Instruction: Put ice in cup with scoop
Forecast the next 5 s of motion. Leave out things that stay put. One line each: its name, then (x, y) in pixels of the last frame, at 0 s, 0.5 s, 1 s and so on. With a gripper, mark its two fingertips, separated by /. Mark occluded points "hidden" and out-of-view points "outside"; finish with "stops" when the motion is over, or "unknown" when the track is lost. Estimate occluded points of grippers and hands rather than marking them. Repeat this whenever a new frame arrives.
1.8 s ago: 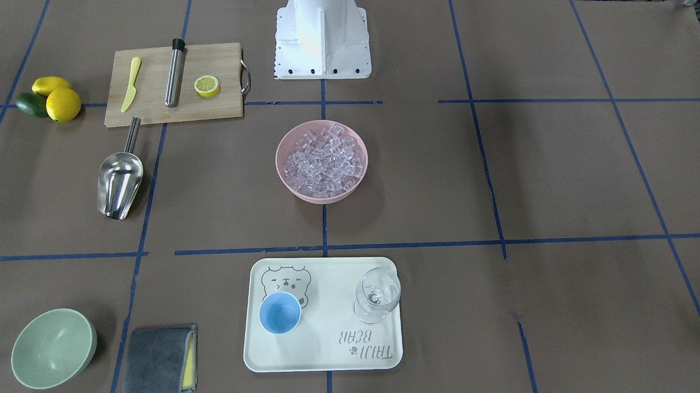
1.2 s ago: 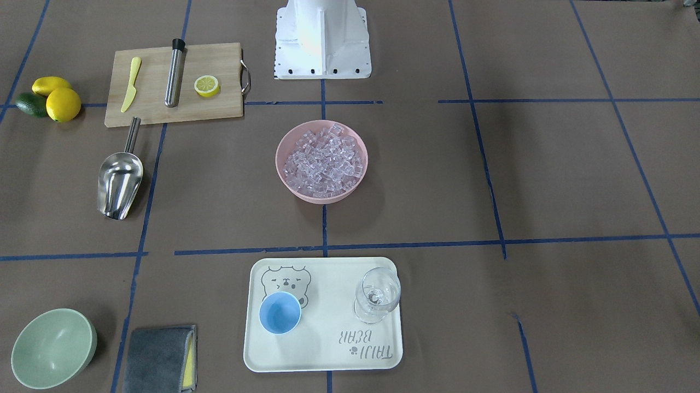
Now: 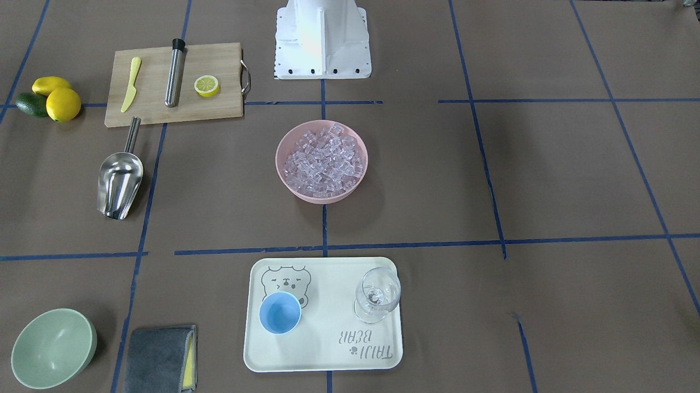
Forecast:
robot's left gripper: outside outside/(697, 169) (625, 204)/(589, 170) (496, 196)/(479, 160) (415, 188)/(407, 154) (393, 191)/(386, 159) (375, 188)/(370, 156) (367, 185)/(362, 153) (368, 191)/(361, 160) stops
robot's right gripper: outside outside outside outside outside outside outside outside outside (43, 140)/outside (117, 126)/(74, 132)

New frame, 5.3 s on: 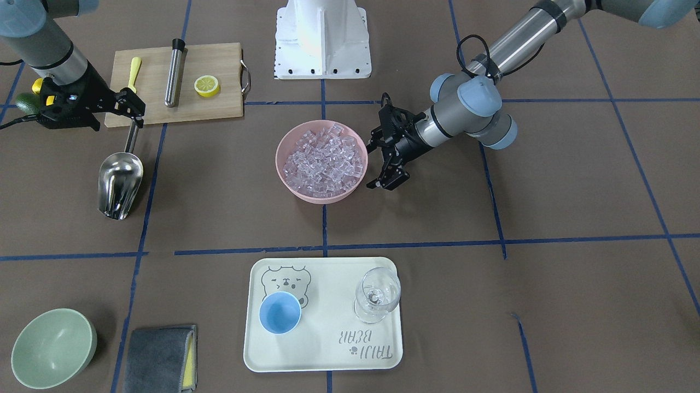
metal scoop: (121, 177) (123, 177) (124, 178) (124, 178) (124, 180) (140, 171) (159, 162) (178, 152) (205, 140) (234, 127) (262, 115)
robot's right gripper: (141, 125)/(101, 128) (153, 130)/(118, 129) (151, 134)/(132, 134) (144, 135)/(135, 135) (143, 136)/(134, 136) (141, 135)/(132, 136) (156, 131)/(147, 134) (148, 129)/(141, 135) (150, 110)/(144, 117) (183, 83)/(177, 90) (213, 73)/(207, 79)

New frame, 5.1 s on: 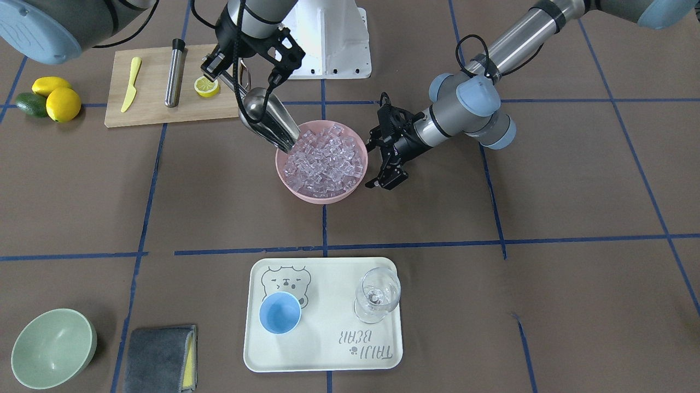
metal scoop: (266, 114) (272, 116) (278, 119) (284, 122) (292, 129) (298, 136) (298, 141) (299, 146) stops
robot's right gripper: (215, 72)/(209, 78) (231, 69)/(225, 75) (241, 74)/(235, 80) (247, 76)/(241, 82) (257, 85)/(252, 90) (263, 95)/(258, 100) (267, 108)/(261, 113) (256, 113)/(251, 119) (256, 122)/(251, 127) (256, 123)/(251, 128) (263, 125)/(258, 130)

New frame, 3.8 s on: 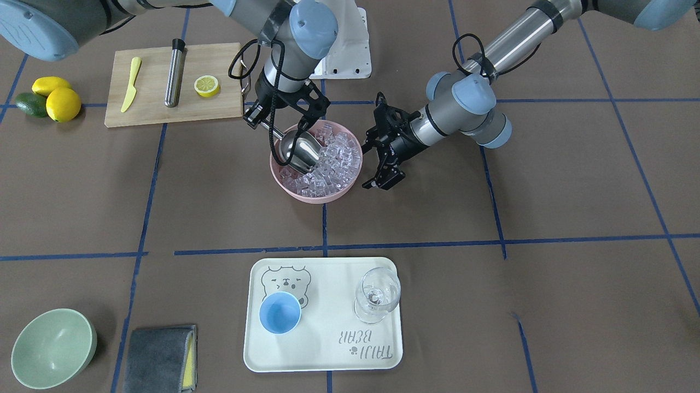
metal scoop: (300, 150) (300, 151) (301, 152) (299, 149) (298, 145) (296, 141) (295, 139) (294, 138) (292, 137) (280, 151) (248, 195)
small batch of clear ice cubes: (320, 165) (322, 165) (324, 165) (324, 163) (322, 160) (320, 157) (318, 156) (316, 158) (313, 160) (302, 175) (265, 220)
robot's right gripper: (257, 120)/(252, 125) (254, 123)/(249, 128) (262, 124)/(256, 130) (263, 125)/(257, 131) (260, 119)/(255, 124) (257, 111)/(251, 117) (253, 102)/(247, 108) (254, 99)/(247, 104) (256, 103)/(249, 109) (249, 114)/(241, 119) (224, 144)/(214, 149)

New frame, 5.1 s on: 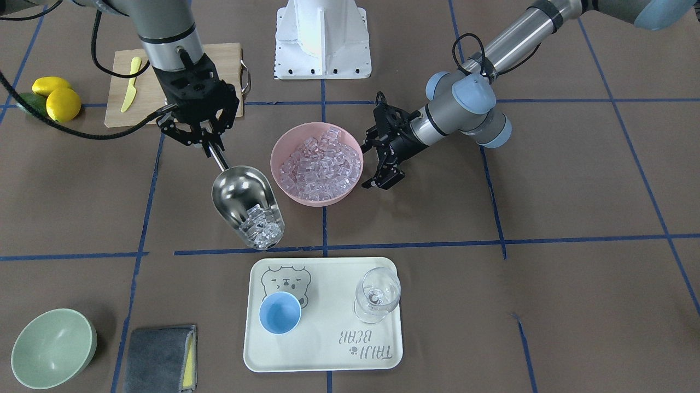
metal scoop: (244, 201) (239, 226) (235, 252) (235, 257) (237, 257) (237, 257) (238, 256) (234, 252) (213, 236) (174, 204) (134, 172)
small batch of clear ice cubes: (260, 226) (255, 252) (249, 279) (261, 296) (277, 310) (283, 316) stops
robot's right gripper: (220, 151)/(210, 155) (205, 192)/(194, 196) (208, 202)/(198, 207) (209, 196)/(198, 202) (207, 198)/(196, 204) (206, 197)/(195, 203) (206, 197)/(195, 203) (206, 195)/(196, 201) (186, 169)/(174, 175) (155, 116)/(142, 118) (144, 102)/(132, 102)

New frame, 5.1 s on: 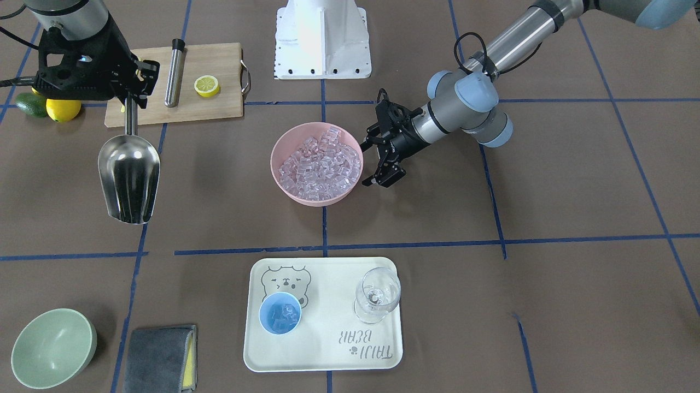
metal scoop: (129, 168) (129, 173) (128, 178) stops
robot's left gripper: (362, 188)/(356, 158) (362, 188)/(356, 158) (362, 188)/(356, 157) (362, 188)/(356, 157) (361, 187)/(355, 157) (361, 187)/(355, 156) (362, 186)/(355, 156) (369, 183)/(362, 153) (400, 194)/(391, 162) (460, 223)/(441, 190) (564, 240)/(526, 210)
robot's right gripper: (145, 105)/(132, 104) (145, 126)/(134, 126) (147, 134)/(138, 133) (148, 140)/(140, 140) (146, 141)/(137, 140) (155, 140)/(132, 138) (147, 139)/(108, 139) (53, 140)/(5, 147) outside outside outside

